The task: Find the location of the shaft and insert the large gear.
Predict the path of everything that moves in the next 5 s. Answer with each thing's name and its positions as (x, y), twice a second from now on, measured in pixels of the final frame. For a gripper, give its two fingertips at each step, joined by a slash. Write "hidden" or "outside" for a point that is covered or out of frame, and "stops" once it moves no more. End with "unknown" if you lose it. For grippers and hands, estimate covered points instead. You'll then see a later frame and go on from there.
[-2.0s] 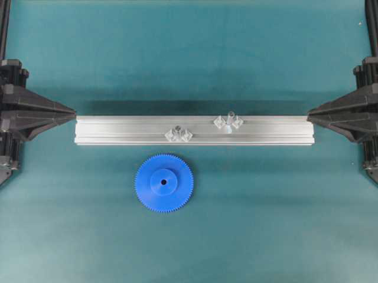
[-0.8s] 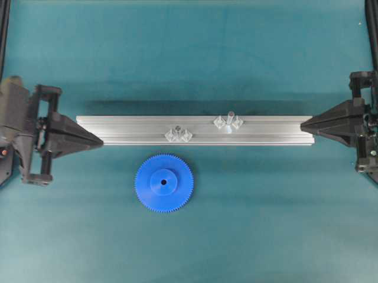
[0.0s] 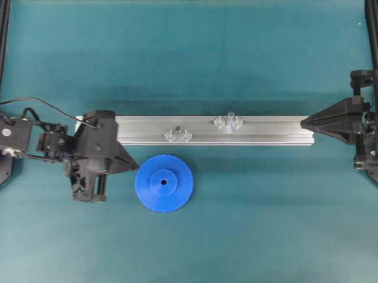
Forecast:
left gripper: (139, 165)/(138, 169) (150, 168)/(149, 172) (158, 172)/(157, 180) (161, 170)/(159, 184) (164, 169)/(161, 189) (166, 168)/(162, 193) (167, 165)/(161, 198) (167, 165)/(161, 198) (167, 166)/(161, 199) stops

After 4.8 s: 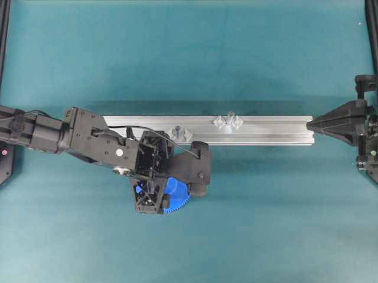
large blue gear: (164, 183) (164, 183) (164, 183) (164, 182) (166, 179) (175, 176) (190, 166) (207, 149) (222, 133) (235, 118) (233, 117)
left gripper: (167, 166)/(161, 199) (166, 170)/(161, 196) (166, 170)/(161, 196) (166, 169)/(161, 195) (168, 166)/(164, 192) (177, 163)/(173, 190) (192, 152)/(189, 179) (208, 135)/(206, 163) (222, 119)/(222, 147) (234, 104)/(236, 131) (232, 103)/(234, 130)

